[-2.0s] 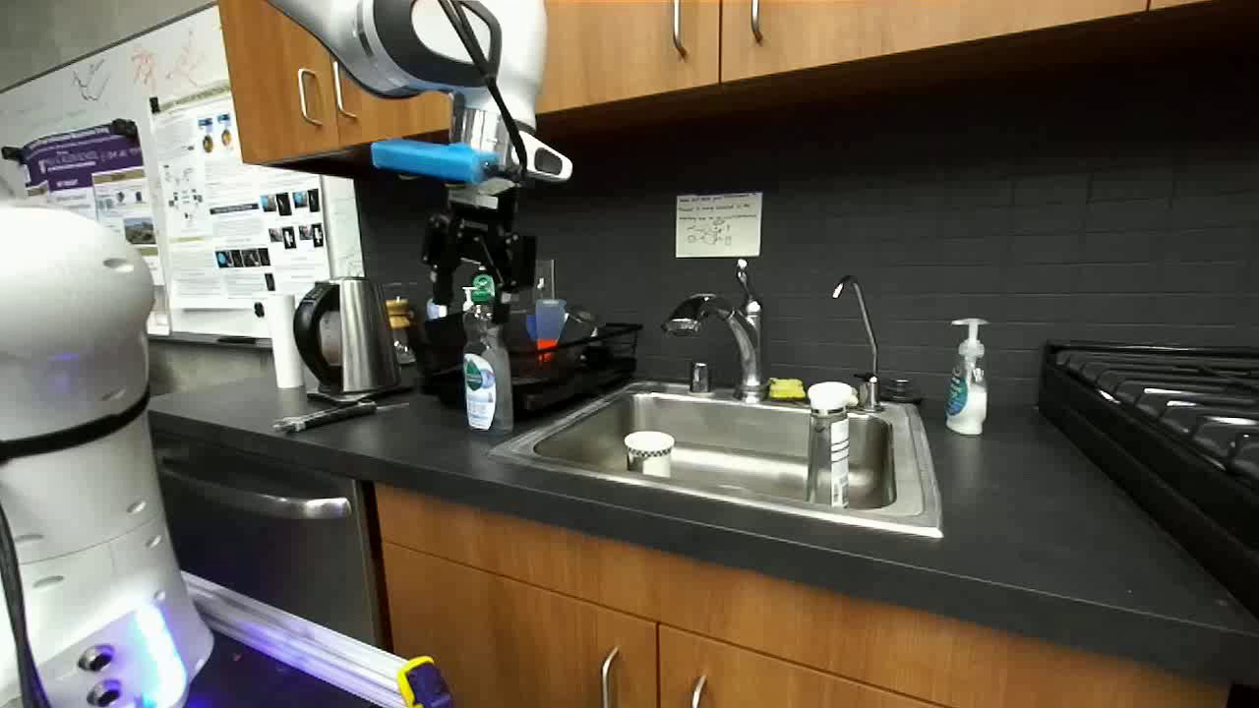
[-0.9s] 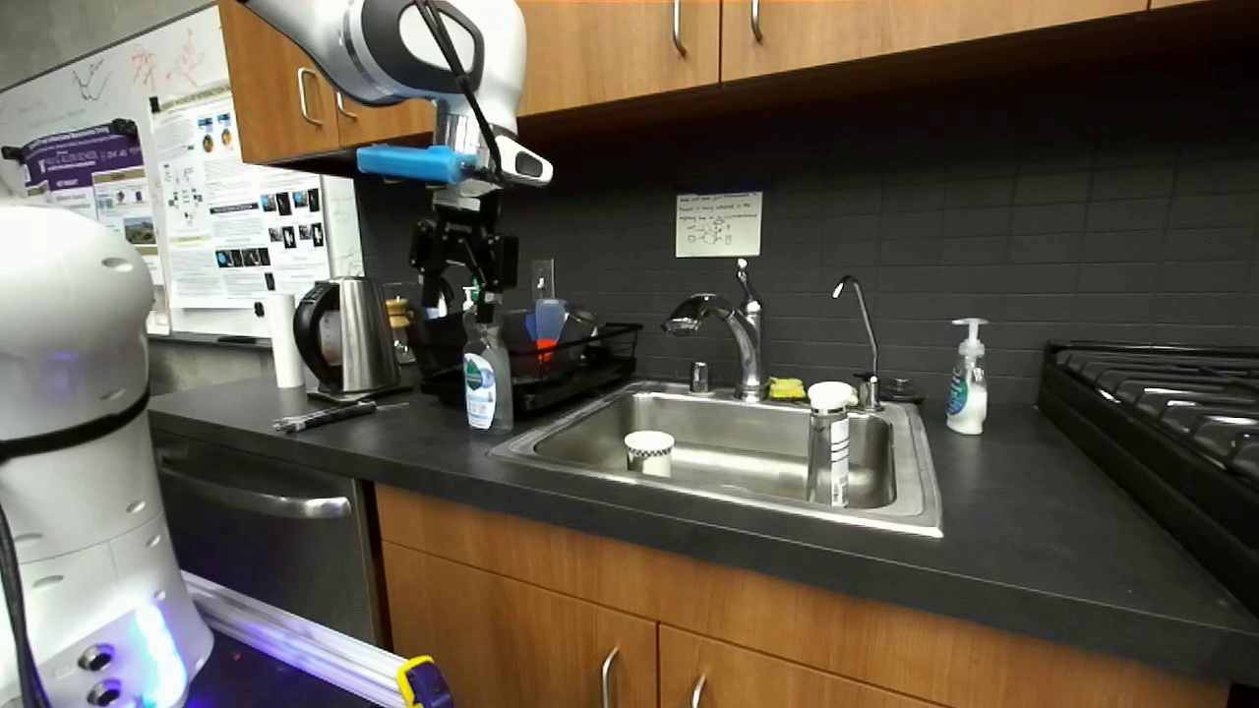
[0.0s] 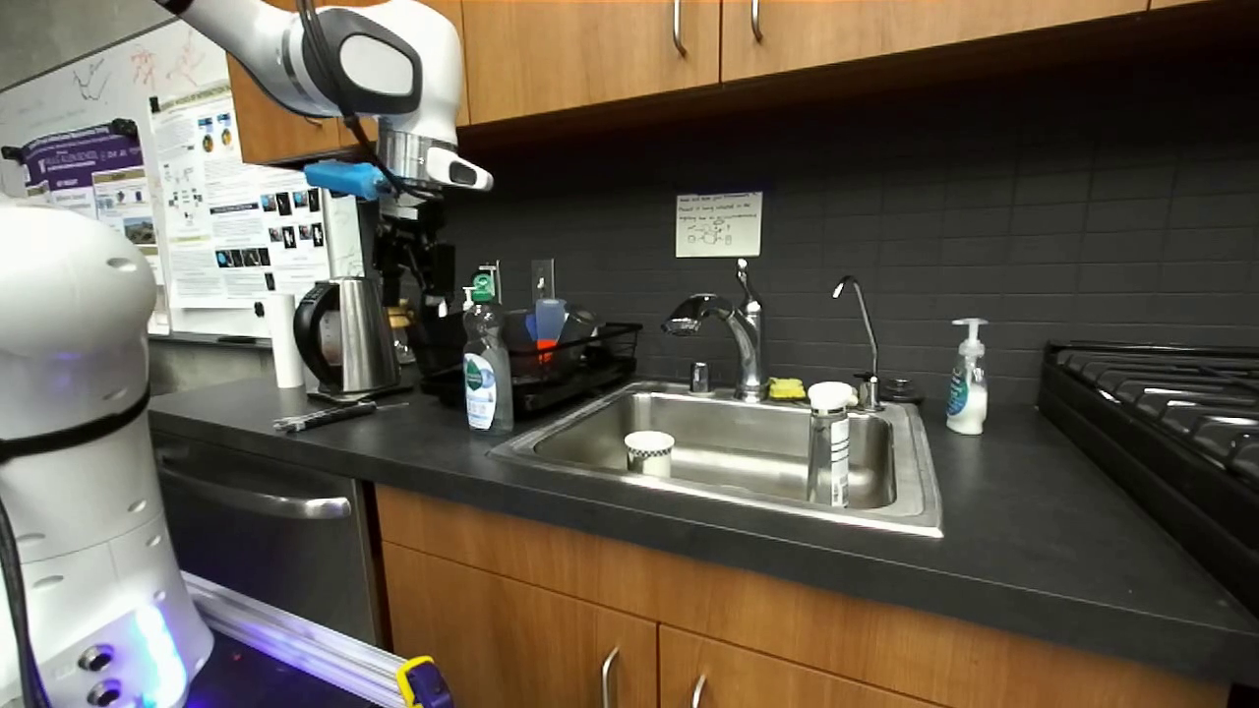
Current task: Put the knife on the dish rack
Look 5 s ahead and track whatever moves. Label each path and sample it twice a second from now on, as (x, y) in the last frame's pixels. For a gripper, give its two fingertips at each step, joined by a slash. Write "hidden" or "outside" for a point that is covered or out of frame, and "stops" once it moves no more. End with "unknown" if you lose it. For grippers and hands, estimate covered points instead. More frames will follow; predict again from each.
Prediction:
gripper: (428, 327)/(392, 311) (387, 333)/(358, 319) (348, 342)/(322, 332) (332, 358)/(309, 349) (331, 364)/(311, 354) (342, 364)/(327, 354) (362, 369)/(352, 358) (371, 381)/(363, 368) (382, 385)/(371, 373) (387, 394)/(375, 383) (389, 400)/(377, 389)

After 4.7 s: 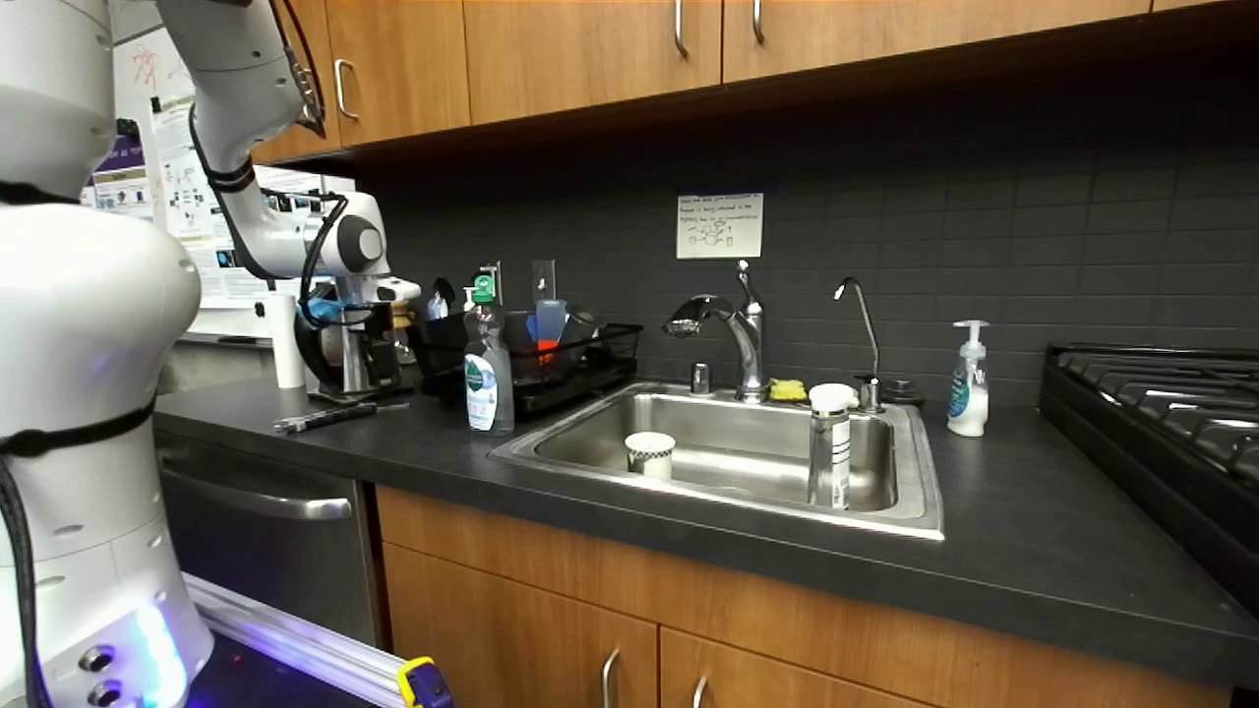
silver table knife: (354, 411) (354, 411) (354, 411) (354, 411) (351, 411) (347, 409) (336, 399) (328, 384) (319, 368) (308, 351) (303, 338)
gripper: (387, 397)/(375, 386) (392, 403)/(379, 393) (396, 407)/(382, 398) (399, 410)/(389, 404) (400, 407)/(397, 405) (398, 404)/(395, 402) (393, 390)/(390, 388) (386, 379)/(383, 376) (368, 362)/(364, 359) (363, 346)/(358, 343) (360, 329)/(354, 326)

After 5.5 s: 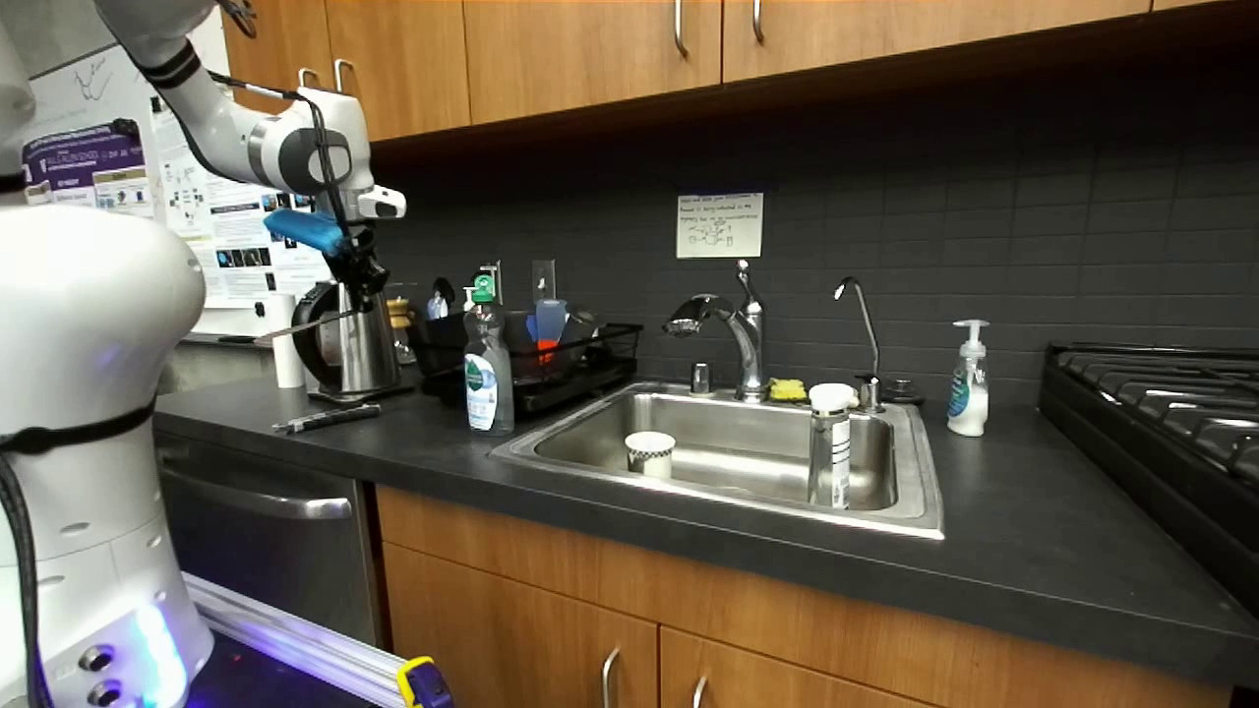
silver table knife: (313, 323) (323, 316) (333, 301) (341, 276) (346, 264) (350, 259) (356, 255) (369, 254) (382, 252) (397, 259) (410, 268)
gripper: (366, 312)/(359, 308) (372, 299)/(364, 295) (369, 282)/(360, 279) (366, 258)/(357, 255) (368, 240)/(358, 236) (368, 228)/(358, 224) (372, 215)/(362, 212) (381, 208)/(371, 206) (390, 208)/(380, 206) (402, 213)/(392, 212) (414, 222)/(404, 222)

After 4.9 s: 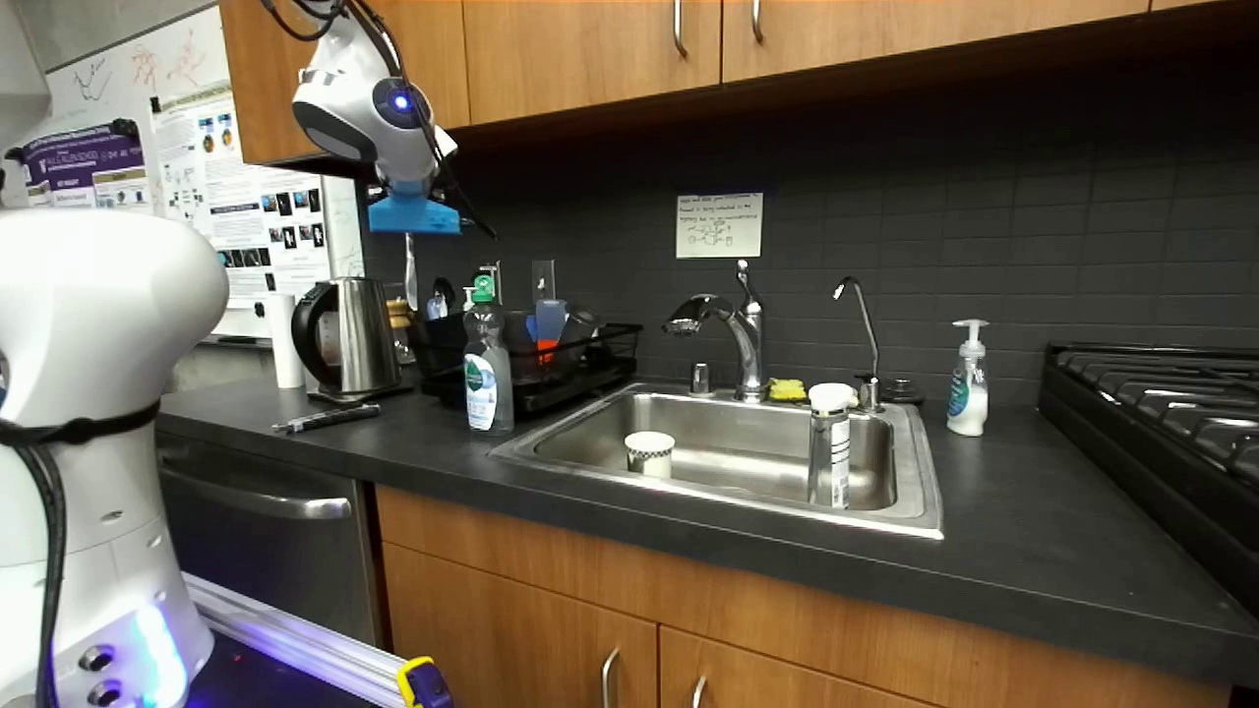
silver table knife: (409, 265) (413, 276) (419, 285) (423, 289) (429, 312) (433, 328) stops
gripper: (412, 219)/(402, 218) (415, 232)/(405, 232) (419, 241)/(409, 241) (425, 246)/(415, 246) (435, 249)/(411, 249) (450, 253)/(404, 252) (446, 256)/(398, 253) (433, 252)/(384, 246) (422, 247)/(371, 236) (410, 239)/(356, 222) (394, 241)/(337, 222)

